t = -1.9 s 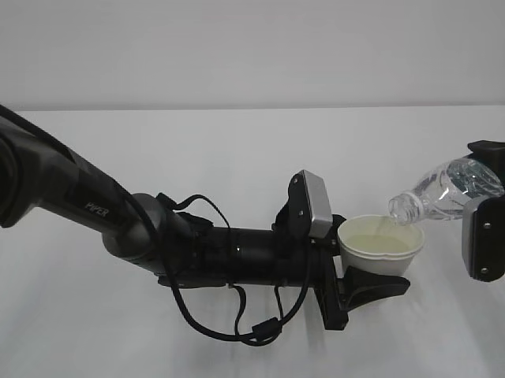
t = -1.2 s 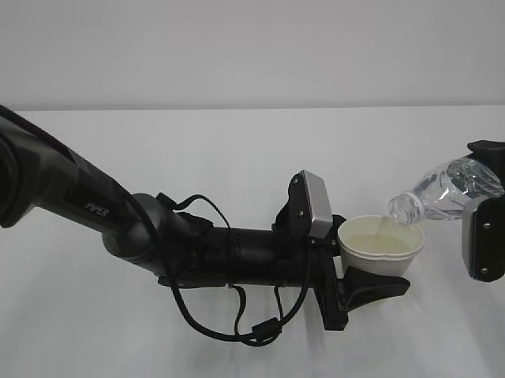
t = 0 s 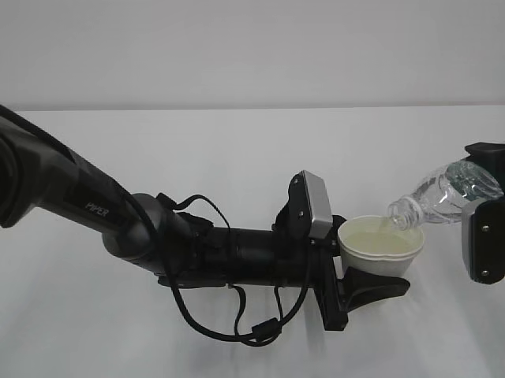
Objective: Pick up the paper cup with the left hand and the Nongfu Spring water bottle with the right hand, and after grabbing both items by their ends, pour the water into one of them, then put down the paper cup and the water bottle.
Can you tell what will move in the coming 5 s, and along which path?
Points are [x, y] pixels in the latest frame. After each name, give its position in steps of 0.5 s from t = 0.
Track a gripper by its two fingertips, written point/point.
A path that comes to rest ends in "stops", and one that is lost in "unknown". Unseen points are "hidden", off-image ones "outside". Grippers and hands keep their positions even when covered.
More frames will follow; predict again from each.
white paper cup: [380, 258] [379, 258] [378, 258] [376, 253] [368, 238] [353, 227] [339, 217] [328, 209] stops
clear water bottle with green label: [456, 192] [456, 193] [458, 181] [467, 154] [476, 132] [462, 138] [448, 144] [435, 151] [425, 155] [421, 158] [419, 164]
robot's left gripper: [393, 250]/[407, 283] [392, 250]/[407, 283] [390, 250]/[405, 283] [388, 244]/[404, 275] [382, 229]/[400, 257] [368, 217]/[385, 244] [340, 200]/[357, 223] [339, 199]/[355, 222] [340, 201]/[356, 225] stops
robot's right gripper: [474, 183]/[472, 151] [474, 183]/[472, 151] [470, 184]/[475, 151] [467, 168]/[485, 136] [464, 146]/[496, 119] [442, 165]/[474, 153] [424, 170]/[453, 163] [398, 175]/[424, 170] [392, 175]/[417, 171] [388, 175]/[412, 171] [387, 180]/[411, 176]

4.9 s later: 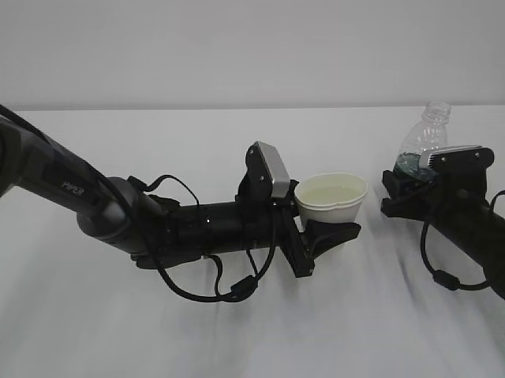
white paper cup: [330, 213] [331, 213] [330, 213] [299, 194] [261, 175] [202, 169] [154, 174] [132, 167] stops
robot's left gripper: [341, 203]/[357, 227] [342, 204]/[357, 228] [342, 203]/[357, 228] [314, 187]/[329, 208] [269, 170]/[284, 187] [207, 158]/[226, 172] [162, 175]/[183, 187] [134, 166]/[158, 173] [130, 160]/[154, 166] [133, 164]/[157, 170] [130, 166]/[154, 172]
robot's right gripper: [387, 180]/[411, 176] [381, 180]/[416, 175] [391, 182]/[429, 176] [420, 196]/[463, 191] [431, 196]/[475, 191] [428, 208]/[472, 203] [425, 209]/[468, 203] [424, 209]/[467, 204] [422, 210]/[464, 204] stops

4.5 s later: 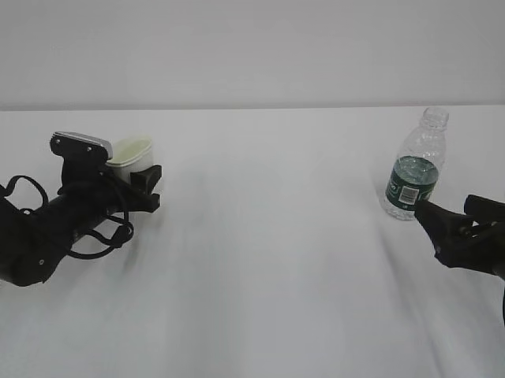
white paper cup: [132, 167] [130, 168] [129, 167] [132, 164] [137, 166] [143, 170] stops
robot's left gripper: [133, 165]/[157, 170] [130, 166]/[154, 172] [130, 166]/[153, 171] [134, 158]/[157, 163] [138, 163]/[160, 169] [140, 165]/[164, 171] [143, 166]/[175, 176] [137, 169]/[171, 180] [121, 169]/[156, 179] [92, 155]/[130, 164] [29, 149]/[75, 149]
robot's right gripper: [420, 210]/[462, 205] [419, 210]/[461, 206] [419, 210]/[460, 206] [419, 210]/[460, 206] [419, 210]/[460, 206] [418, 210]/[459, 207] [419, 210]/[459, 207] [419, 210]/[460, 207] [414, 213]/[454, 209] [444, 183]/[489, 178] [483, 176]/outside

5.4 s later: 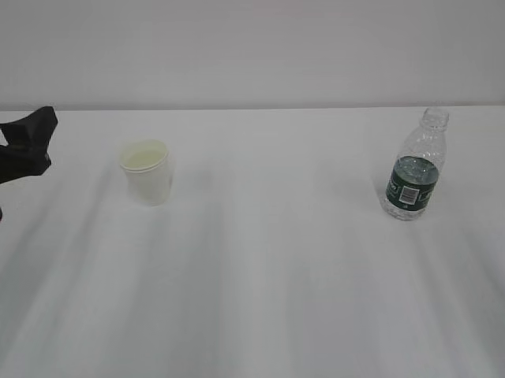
robot's left gripper: outside/[48, 111] outside/[10, 84] outside outside outside outside stops

